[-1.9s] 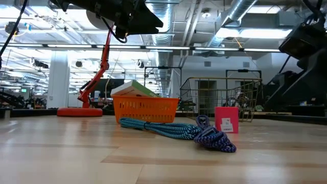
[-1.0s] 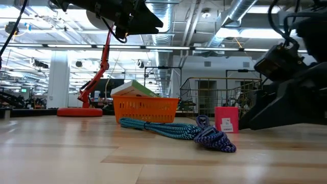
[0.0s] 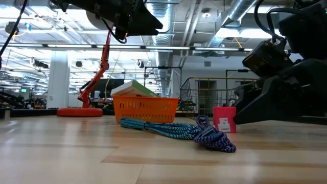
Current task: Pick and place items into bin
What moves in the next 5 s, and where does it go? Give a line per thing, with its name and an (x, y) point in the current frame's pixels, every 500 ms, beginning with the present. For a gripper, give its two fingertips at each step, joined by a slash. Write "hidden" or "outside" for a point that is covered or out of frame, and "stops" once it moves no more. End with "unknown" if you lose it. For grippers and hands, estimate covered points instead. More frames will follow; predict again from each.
pink wall charger: (225, 120) (163, 116) (152, 115) stops
teal braided cable: (161, 129) (142, 128) (117, 128) (112, 128) stops
purple braided USB cable: (214, 135) (188, 128) (185, 128) stops
robot's left gripper: (159, 33)/(163, 28) (159, 33)/(163, 28) (158, 34)/(163, 30) (156, 38)/(159, 32) (145, 36)/(145, 25) (142, 59)/(138, 54) (156, 76)/(150, 74) (157, 85)/(149, 85) (160, 94)/(150, 96) (166, 93)/(157, 95) (164, 94)/(150, 98)
robot's right gripper: (233, 120)/(223, 120) (229, 120)/(226, 120) (225, 116)/(224, 116) (214, 112)/(208, 112) (238, 102)/(231, 102) (256, 94)/(248, 95) (261, 98)/(252, 98) stops

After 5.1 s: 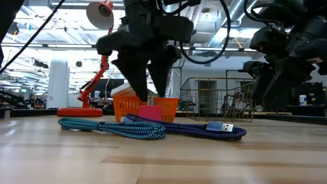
pink wall charger: (150, 114) (150, 114) (154, 107) (159, 100) (162, 87) (163, 49) (157, 66) (157, 68) hidden hidden hidden
robot's left gripper: (161, 97)/(145, 102) (158, 109)/(141, 114) (156, 113)/(141, 116) (153, 114)/(145, 116) (167, 80)/(161, 81) (164, 47)/(161, 49) (157, 64)/(156, 65) (157, 66)/(157, 68) (156, 66)/(157, 68) (151, 53)/(153, 52) (159, 24)/(160, 19)
robot's right gripper: (262, 99)/(252, 99) (262, 98)/(252, 98) (262, 98)/(252, 98) (262, 98)/(252, 98) (262, 98)/(252, 98) (262, 98)/(252, 98) (264, 98)/(254, 98) (267, 97)/(255, 98) (266, 96)/(256, 98) (246, 62)/(239, 71) (247, 59)/(241, 66)

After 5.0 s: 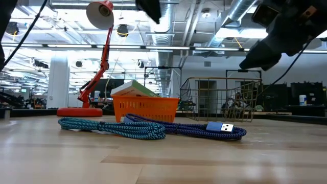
teal braided cable: (112, 128) (112, 128) (112, 128) (112, 128) (116, 121) (139, 74) hidden hidden hidden hidden (196, 4)
robot's left gripper: (159, 24)/(160, 19) (136, 68)/(131, 65) (108, 89)/(95, 85) (94, 125)/(78, 130) (88, 132)/(82, 133) (108, 85)/(108, 85) outside outside outside outside outside
robot's right gripper: (247, 59)/(241, 66) (248, 59)/(241, 65) (249, 62)/(242, 68) (250, 64)/(243, 69) (249, 64)/(242, 69) (244, 57)/(238, 63) (231, 14)/(224, 19) outside outside outside outside

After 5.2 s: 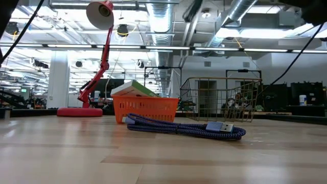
teal braided cable: (196, 4) (205, 37) (212, 81) (209, 103) (208, 116) stops
purple braided USB cable: (184, 128) (184, 128) (184, 128) (184, 128) (184, 128) (184, 128) (184, 128) (184, 123) (184, 117) (186, 96) (190, 26)
robot's left gripper: outside outside outside outside (169, 65)/(165, 65) (150, 99)/(144, 99) (146, 103)/(140, 103) (138, 128)/(131, 130) (134, 129)/(134, 129) (143, 102)/(143, 102) (156, 29)/(156, 29)
robot's right gripper: outside (205, 27)/(205, 26) (206, 41)/(209, 41) (205, 41)/(212, 41) (205, 34)/(211, 32) (207, 32)/(213, 28) (207, 33)/(212, 29) (207, 34)/(212, 30) (207, 34)/(212, 31) (209, 27)/(213, 24) (210, 26)/(214, 23)

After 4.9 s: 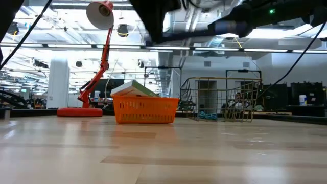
purple braided USB cable: (196, 33) (166, 1) (178, 1) (178, 1) (178, 1) (192, 22) (206, 43) (218, 84) (223, 111) (224, 115) (224, 115)
robot's left gripper: (156, 44)/(156, 44) (165, 1)/(165, 1) outside outside outside outside outside outside outside outside outside
robot's right gripper: (209, 26)/(214, 23) (218, 9)/(218, 4) outside outside outside outside (214, 40)/(214, 40) (212, 46)/(216, 42) (216, 45)/(223, 39) (218, 50)/(223, 44) outside

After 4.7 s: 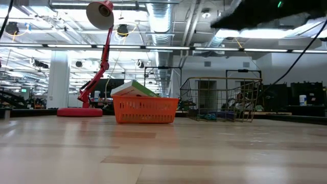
robot's left gripper: outside (127, 3)/outside (108, 28)/(107, 22) (99, 53)/(99, 49) (97, 64)/(97, 61) (88, 86)/(88, 85) (90, 72)/(89, 70) (90, 55)/(89, 52) stops
robot's right gripper: (212, 27)/(212, 28) outside outside (280, 0)/(267, 12) (265, 23)/(257, 32) stops

